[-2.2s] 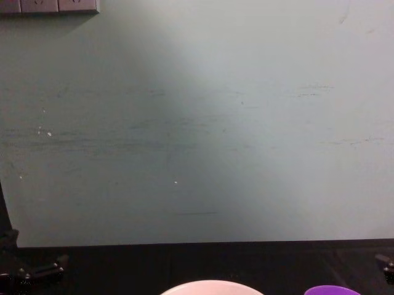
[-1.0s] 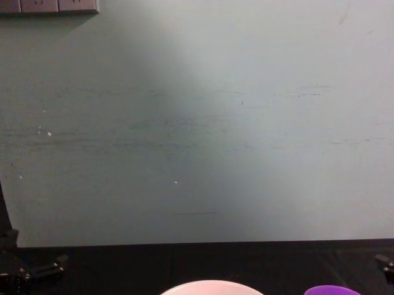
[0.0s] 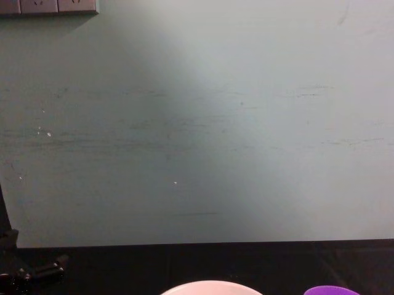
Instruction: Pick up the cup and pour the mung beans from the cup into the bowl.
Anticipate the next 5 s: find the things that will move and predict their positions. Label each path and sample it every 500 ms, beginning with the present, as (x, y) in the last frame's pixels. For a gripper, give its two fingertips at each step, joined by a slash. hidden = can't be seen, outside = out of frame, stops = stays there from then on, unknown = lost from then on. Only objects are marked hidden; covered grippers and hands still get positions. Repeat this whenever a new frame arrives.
purple plastic cup: (332, 293) (332, 293) (332, 293) (332, 293) (332, 293) (332, 293) (333, 292) (340, 285) (345, 257) (345, 243) (345, 243)
right gripper: outside outside outside outside outside outside outside (308, 289)/(358, 277) (308, 259)/(358, 243) (307, 239)/(357, 222) (307, 240)/(357, 222)

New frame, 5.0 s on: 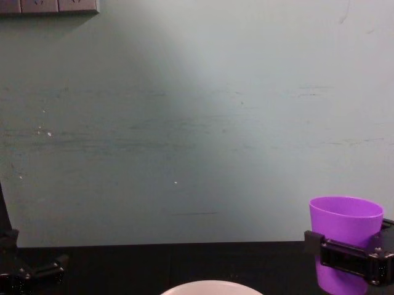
purple plastic cup: (345, 243) (345, 243) (345, 243) (345, 243) (345, 243) (345, 243) (345, 243) (345, 243) (341, 242) (333, 241) (319, 240)
right gripper: (307, 240)/(357, 222) (307, 240)/(357, 222) (307, 240)/(357, 222) (307, 240)/(357, 222) (307, 240)/(357, 222) (307, 240)/(357, 222) (307, 240)/(357, 222) (307, 240)/(357, 222) (303, 240)/(352, 221) (295, 241)/(342, 219) (283, 246)/(326, 218)

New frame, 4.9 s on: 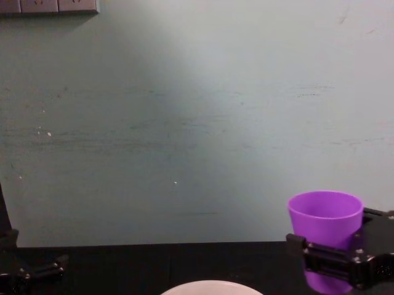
purple plastic cup: (326, 240) (288, 243) (268, 247) (255, 255) (246, 262) (243, 266) (241, 269) stops
right gripper: (289, 242)/(335, 218) (260, 265)/(290, 221) (249, 280)/(265, 226) (242, 289)/(250, 229) (236, 294)/(236, 232) (235, 294)/(230, 236) (234, 294)/(226, 239) (233, 294)/(222, 242) (232, 294)/(219, 241) stops

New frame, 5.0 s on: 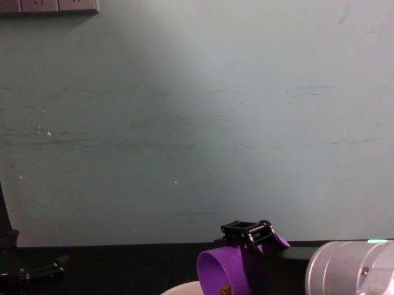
purple plastic cup: (238, 268) (237, 269) (236, 270) (237, 268) (237, 266) (234, 267) (233, 266) (234, 265) (234, 263) (233, 261) (240, 250)
right gripper: (233, 294)/(216, 241) (232, 294)/(215, 242) (232, 294)/(215, 243) (232, 294)/(215, 241) (232, 294)/(214, 239) (230, 294)/(212, 240) (230, 294)/(209, 240) (233, 293)/(206, 241) (235, 291)/(203, 241) (236, 289)/(200, 241) (239, 276)/(214, 229)

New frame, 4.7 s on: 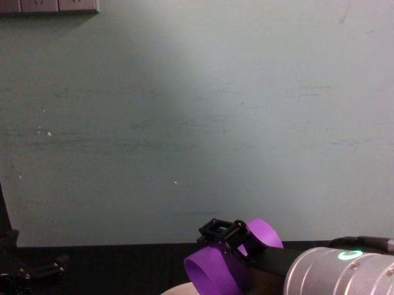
purple plastic cup: (233, 261) (245, 243) (258, 226) (288, 202) (319, 226) (328, 261) (326, 280) (324, 284) (322, 287) (325, 289) (329, 289)
right gripper: (236, 288)/(199, 241) (241, 268)/(223, 220) (245, 247)/(247, 200) (263, 225)/(288, 183) (287, 233)/(325, 206) (295, 264)/(338, 245) (293, 287)/(337, 269) (292, 292)/(336, 278) (292, 294)/(337, 286) (291, 291)/(339, 276) (304, 266)/(349, 243)

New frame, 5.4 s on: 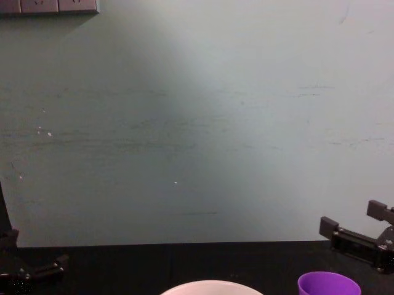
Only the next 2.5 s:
right gripper: (323, 225)/(371, 208) (367, 253)/(392, 241) (385, 271)/(393, 261) stops

